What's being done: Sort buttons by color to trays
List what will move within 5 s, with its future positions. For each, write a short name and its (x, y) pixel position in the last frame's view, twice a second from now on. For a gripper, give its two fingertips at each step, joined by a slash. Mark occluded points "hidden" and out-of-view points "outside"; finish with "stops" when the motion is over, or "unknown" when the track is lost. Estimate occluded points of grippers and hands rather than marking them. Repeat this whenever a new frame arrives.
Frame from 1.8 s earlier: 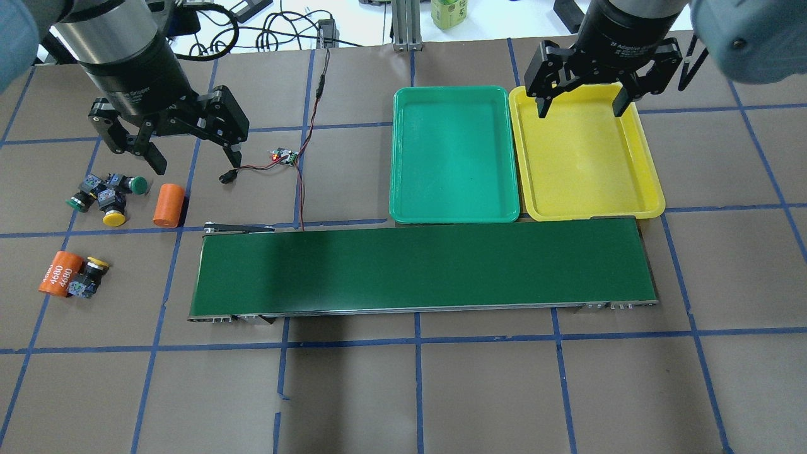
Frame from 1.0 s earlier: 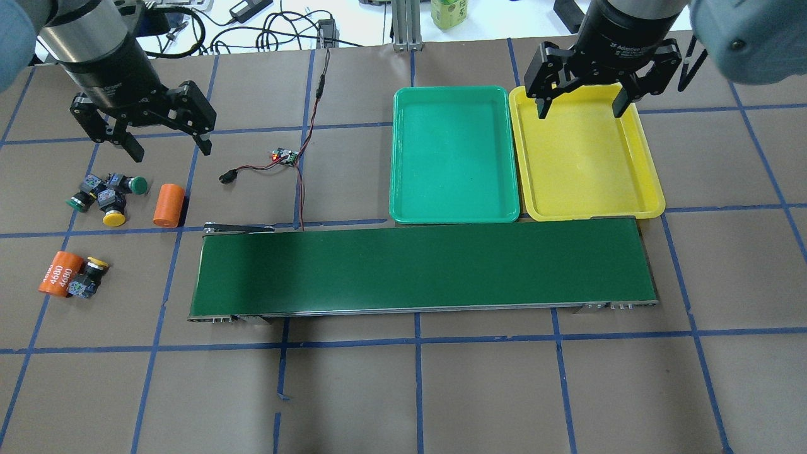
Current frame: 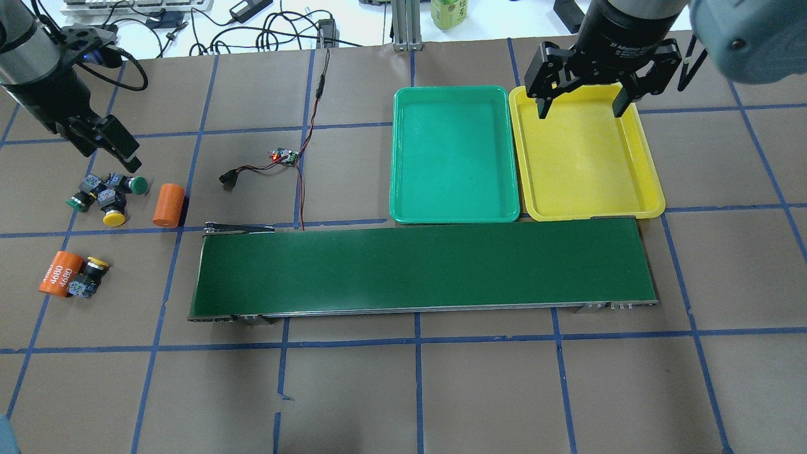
robot's left gripper: (91, 162)/(126, 181) (104, 181)/(120, 215) (140, 191)/(138, 228) (156, 193)/(151, 231) (160, 190)/(154, 228) (164, 188)/(158, 227) (164, 185)/(158, 224) (164, 180)/(159, 219) (165, 180)/(159, 218) (172, 183)/(167, 221) (170, 186)/(167, 221)
robot's right gripper: (544, 112)/(613, 112) (555, 110)/(623, 111) stops

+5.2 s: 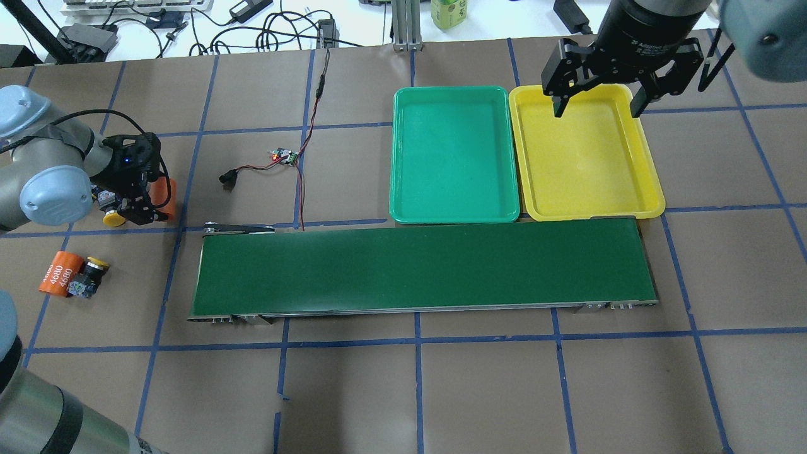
plain orange cylinder: (164, 199) (159, 199) (189, 225) (222, 254) (241, 264) (259, 271) (274, 272) (284, 266) (297, 262) (306, 264) (315, 263)
robot's left gripper: (166, 183)/(165, 218) (153, 184)/(167, 216) (166, 211)/(198, 228) (204, 254)/(245, 256) (234, 268)/(278, 263) (234, 271)/(282, 266) (191, 231)/(240, 224) (137, 186)/(181, 182) (117, 163)/(154, 166) (104, 164)/(138, 168) (103, 168)/(135, 173)
robot's right gripper: (559, 111)/(629, 112) (559, 111)/(630, 112) (559, 112)/(629, 113) (559, 112)/(629, 113) (559, 112)/(629, 113) (558, 111)/(628, 112) (554, 120)/(623, 121) (546, 201)/(607, 201) (540, 263)/(596, 264) (536, 251)/(592, 252) (536, 258)/(587, 244)

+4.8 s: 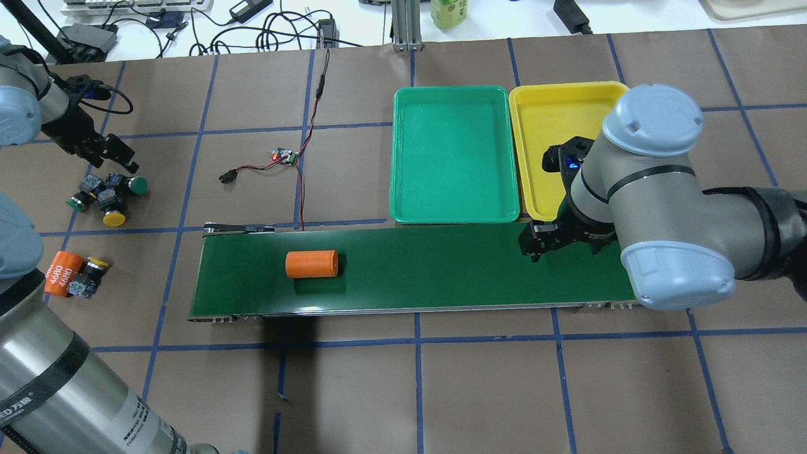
plain orange cylinder: (311, 264) (321, 263) (330, 262) (340, 262) (350, 262) (360, 262) (370, 262) (380, 261) (390, 261) (401, 261) (408, 260)
green push button: (127, 184) (127, 184) (127, 184) (151, 195) (183, 210) (216, 224) (254, 251) (274, 265) (279, 264) (290, 264) (297, 264)
robot's left gripper: (102, 165)/(135, 171) (106, 172)/(138, 177) (112, 182)/(144, 186) (117, 186)/(143, 188) (124, 184)/(154, 182) (180, 215)/(219, 209) (242, 263)/(284, 257) (258, 269)/(298, 269) (235, 251)/(283, 251) (160, 206)/(209, 200) (76, 158)/(119, 163)
robot's right gripper: (535, 255)/(589, 249) (541, 265)/(582, 235) (553, 269)/(568, 222) (558, 278)/(555, 228) (561, 286)/(556, 236) (562, 290)/(554, 240) stops

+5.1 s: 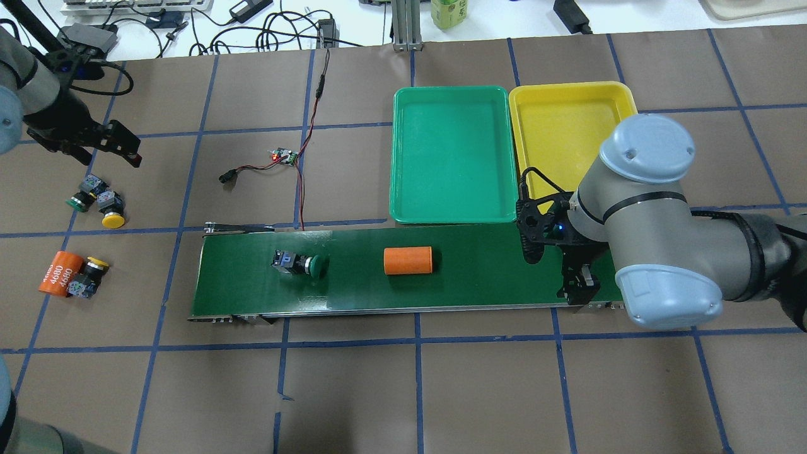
plain orange cylinder: (409, 260) (422, 260) (431, 259) (443, 259) (453, 259) (459, 258) (472, 257) (481, 257) (489, 257) (500, 256) (510, 256)
green push button: (298, 264) (311, 262) (320, 262) (331, 262) (341, 261) (347, 261) (360, 261) (368, 260) (377, 260) (386, 260) (396, 260)
green push button: (86, 193) (86, 193) (86, 193) (86, 193) (86, 193) (83, 192) (79, 188) (131, 203) (192, 222) (252, 245) (269, 265)
robot's left gripper: (69, 160)/(111, 165) (52, 179)/(88, 187) (59, 188)/(91, 196) (58, 188)/(87, 201) (70, 189)/(94, 199) (78, 191)/(89, 196) (80, 186)/(92, 190) (142, 206)/(159, 207) (217, 225)/(237, 222) (259, 260)/(279, 256) (264, 270)/(285, 264)
robot's right gripper: (560, 292)/(551, 242) (560, 292)/(551, 242) (560, 291)/(551, 241) (560, 287)/(550, 237) (556, 279)/(547, 230) (555, 279)/(547, 230) (555, 280)/(547, 231) (556, 279)/(548, 231) (571, 274)/(566, 226) (570, 276)/(565, 229) (562, 285)/(556, 237)

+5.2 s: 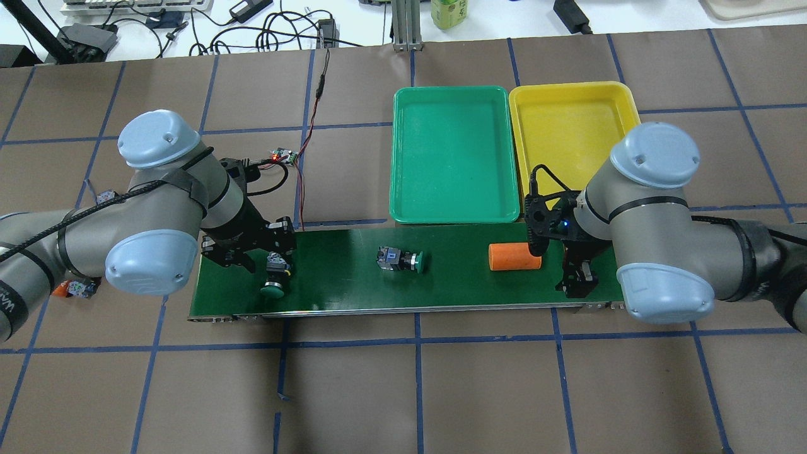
plain orange cylinder: (514, 256) (523, 255) (531, 255) (541, 254) (552, 254) (557, 253) hidden hidden hidden hidden hidden
green push button: (400, 260) (409, 259) (418, 259) (428, 258) (439, 258) (449, 257) (456, 257) (464, 257) (478, 256) (488, 256) (496, 256)
green push button: (276, 274) (285, 273) (293, 273) (303, 272) (315, 271) (324, 271) (332, 271) (339, 271) (353, 271) (363, 270) (371, 270)
yellow push button: (111, 208) (111, 208) (111, 208) (111, 208) (111, 208) (113, 207) (117, 204) (121, 201) (197, 231) (257, 265) (274, 280)
robot's left gripper: (253, 266)/(288, 257) (196, 231)/(245, 218) (110, 197)/(156, 188) (80, 191)/(122, 183) (89, 199)/(130, 194) (103, 209)/(130, 205) (108, 207)/(125, 204) (124, 200)/(142, 198) (197, 227)/(217, 227) (256, 262)/(276, 263) (268, 275)/(287, 277)
robot's right gripper: (559, 286)/(552, 238) (558, 286)/(551, 238) (558, 286)/(551, 238) (557, 286)/(551, 238) (560, 285)/(553, 237) (567, 285)/(560, 238) (539, 285)/(532, 238) (517, 279)/(509, 233) (516, 279)/(508, 233) (515, 279)/(507, 233) (514, 274)/(508, 239)

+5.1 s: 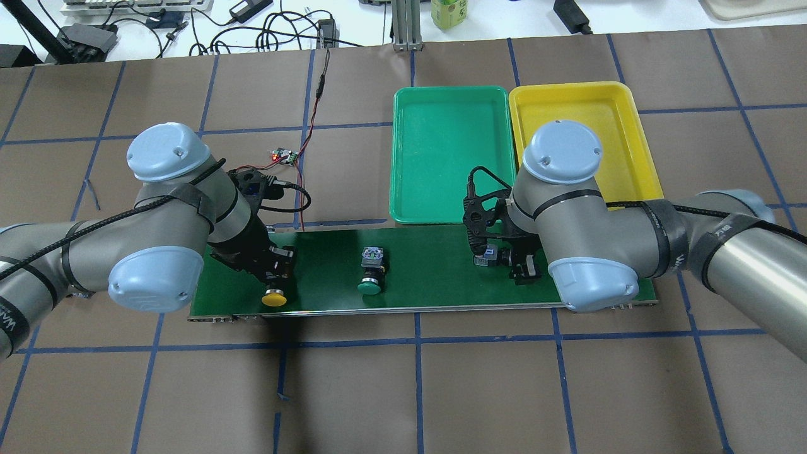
plain orange cylinder: hidden hidden (636, 251) (652, 251) (702, 259) (702, 259) (702, 259) hidden hidden hidden hidden
green push button: (497, 256) (502, 243) (499, 186) (486, 159) (469, 159) stops
green push button: (372, 270) (383, 270) (392, 270) (401, 270) (412, 269) (422, 269) (429, 268) (439, 267) (449, 267) (459, 267) (469, 266)
yellow push button: (275, 281) (284, 273) (293, 272) (301, 272) (312, 271) (321, 271) (329, 270) (339, 270) (349, 270) (359, 269) (368, 269)
orange cylinder with white print: hidden (61, 274) (61, 274) (61, 274) (61, 274) (61, 274) (61, 274) (59, 274) (52, 273) (68, 266) (105, 255)
robot's left gripper: (267, 273)/(287, 275) (234, 249)/(281, 252) (140, 249)/(189, 253) (80, 265)/(124, 274) (67, 260)/(105, 275) (42, 257)/(78, 274) (34, 255)/(67, 272) (45, 254)/(76, 269) (51, 262)/(71, 272) (51, 260)/(67, 269) (105, 244)/(117, 258)
robot's right gripper: (514, 272)/(508, 242) (514, 255)/(511, 238) (512, 196)/(509, 180) (501, 164)/(498, 147) (506, 171)/(501, 130) (535, 200)/(530, 154) (556, 264)/(553, 216) (544, 267)/(563, 224) (534, 252)/(578, 228) (526, 240)/(578, 231) (525, 240)/(577, 235)

